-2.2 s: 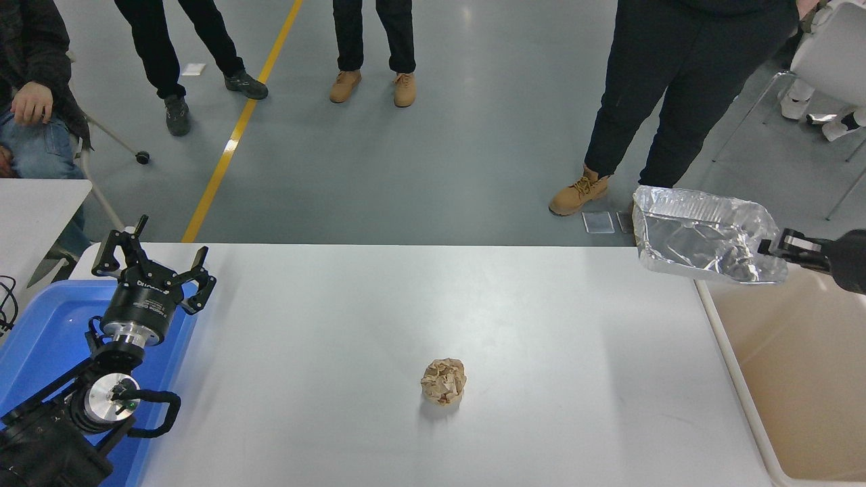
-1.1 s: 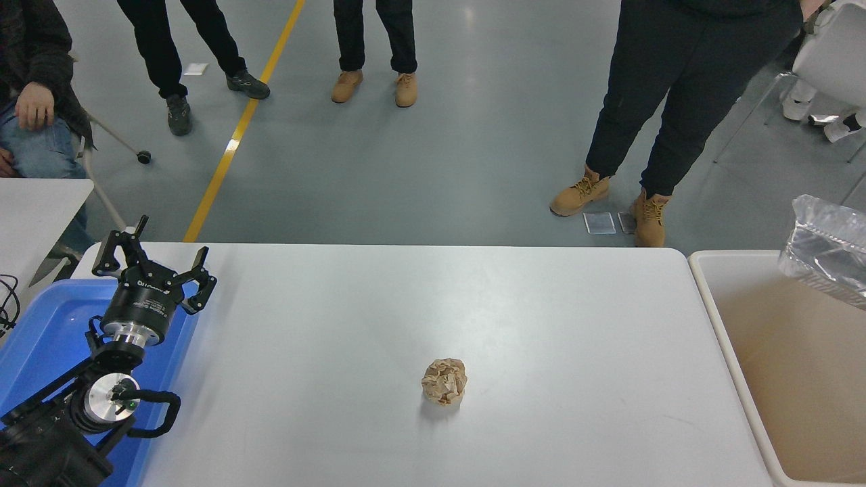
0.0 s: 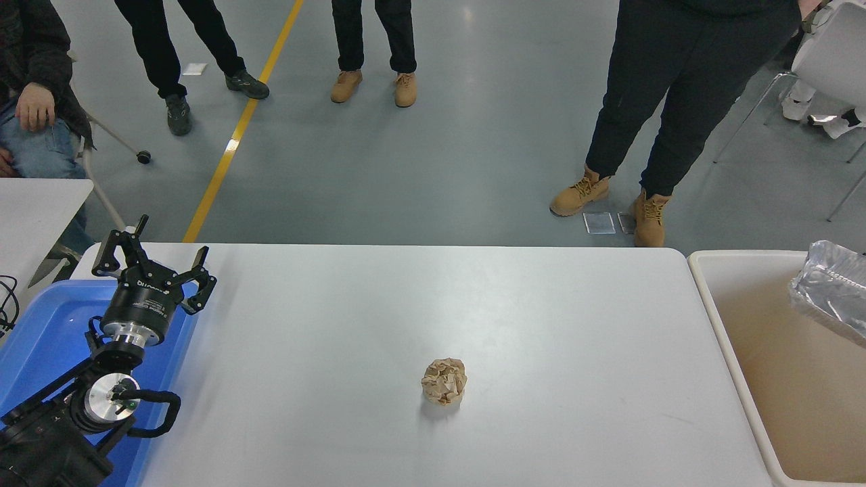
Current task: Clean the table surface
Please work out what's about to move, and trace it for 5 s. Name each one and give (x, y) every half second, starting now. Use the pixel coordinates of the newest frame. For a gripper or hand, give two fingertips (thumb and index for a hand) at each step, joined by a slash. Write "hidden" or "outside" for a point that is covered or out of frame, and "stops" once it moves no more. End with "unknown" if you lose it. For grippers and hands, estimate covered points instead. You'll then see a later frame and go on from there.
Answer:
aluminum foil tray: (842, 291) (831, 319) (822, 339) (816, 350) (788, 404) hidden hidden hidden hidden hidden hidden
robot's right gripper: outside outside outside outside outside outside outside outside outside/(834, 177) (830, 121)/(777, 168) (780, 165)/(735, 208)

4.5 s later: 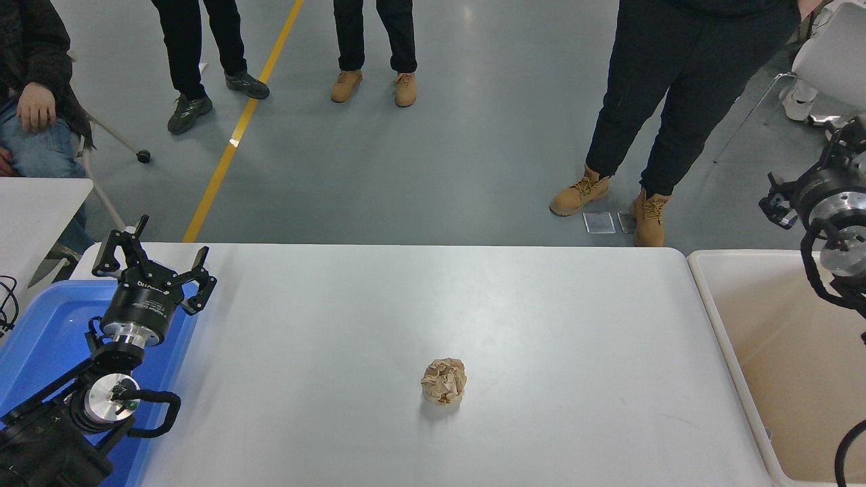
robot's right gripper: (830, 121)/(776, 169) (779, 166)/(735, 208) (756, 191)/(715, 231) (751, 194)/(711, 235) (752, 170)/(716, 215) (692, 161)/(680, 209) (634, 181)/(653, 217) (552, 227)/(590, 237) (498, 282)/(540, 268) (476, 278)/(519, 259) (444, 307)/(489, 297)

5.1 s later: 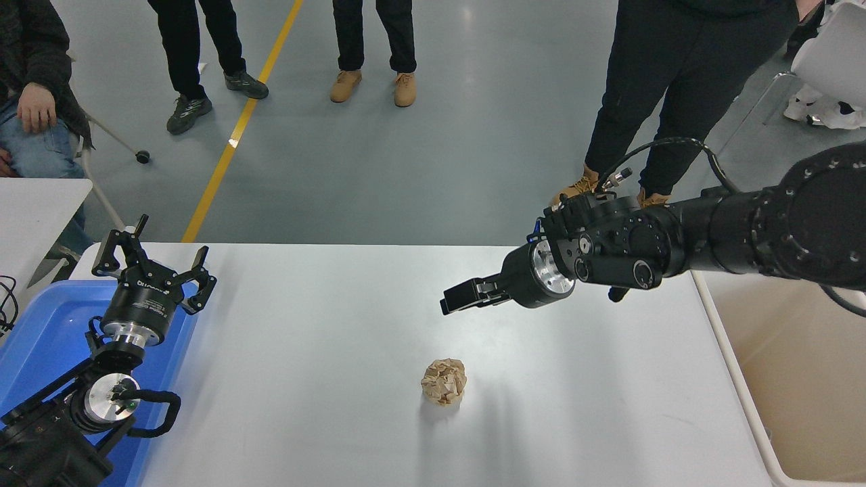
robot's right gripper: (439, 315)/(484, 307) (443, 338)/(484, 324) (428, 354)/(464, 331) (423, 377)/(458, 352) (409, 362)/(445, 340) (427, 350)/(462, 328) (419, 375)/(456, 354) (422, 389)/(458, 369) (423, 392)/(459, 372) (401, 380)/(437, 361) (411, 368)/(448, 351)

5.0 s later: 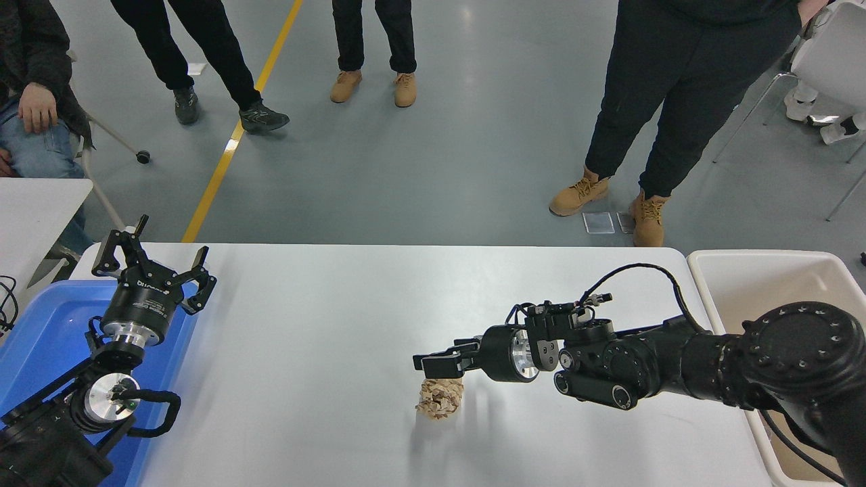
crumpled brown paper ball: (440, 394) (440, 392) (445, 384) (457, 366) (459, 366) (459, 366) (458, 366) (459, 366) (466, 367) (477, 367) (476, 361)
human hand: outside (617, 7)/(604, 11) (450, 165)/(453, 182) (426, 260)/(411, 287) (569, 59)/(560, 69) outside outside outside outside outside outside
robot's right gripper: (411, 368)/(448, 351) (417, 339)/(455, 329) (419, 297)/(454, 311) (428, 300)/(462, 323) (443, 344)/(484, 347) (443, 365)/(484, 355) (443, 373)/(483, 359) (422, 365)/(463, 356) (440, 382)/(480, 370) (470, 383)/(476, 380) (474, 373)/(474, 373)

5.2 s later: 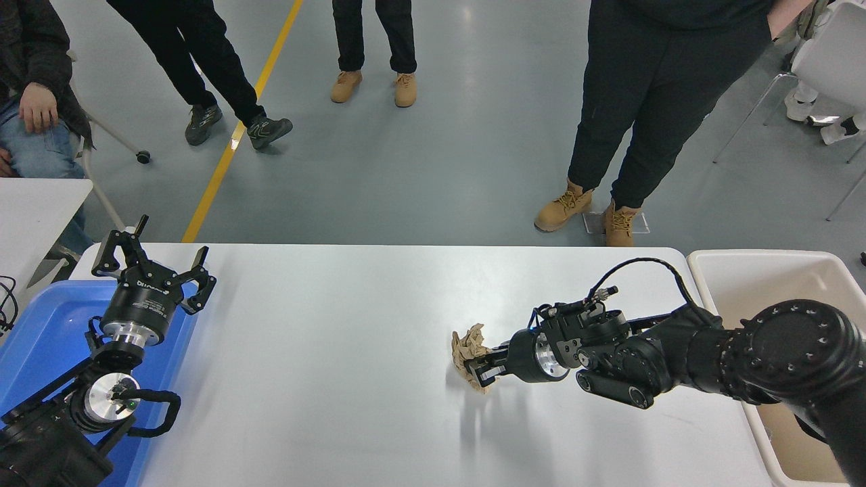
crumpled brown paper ball: (472, 357) (469, 328) (493, 282) (521, 248) (551, 224) (611, 211) (752, 214) (818, 237) (863, 268) (863, 298) (854, 327)
robot's right gripper: (463, 367)/(463, 367) (441, 342)/(441, 342) (485, 288)/(485, 288) (515, 250)/(515, 250) (528, 214)/(528, 214) (617, 213)/(617, 213) (750, 213)/(750, 213) (849, 234)/(849, 234) outside outside outside

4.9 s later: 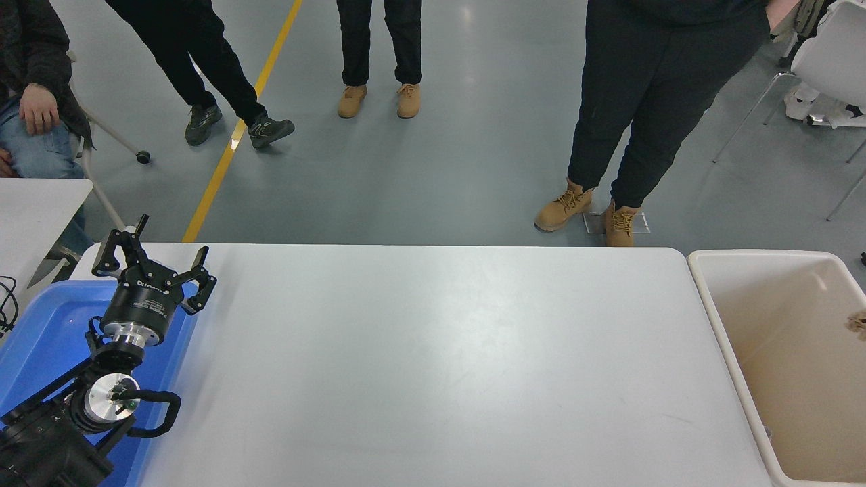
crumpled brown paper ball: (859, 325) (833, 337) (820, 346) (825, 352) hidden hidden hidden hidden hidden hidden hidden
robot's right gripper: outside (832, 328)/(832, 328) (816, 344)/(816, 344) (812, 330)/(832, 365) (820, 327)/(849, 376) (838, 302)/(854, 354) (844, 242)/(835, 294) (837, 178)/(805, 229) (829, 118)/(783, 169) (793, 111)/(742, 157) (747, 159)/(700, 198)

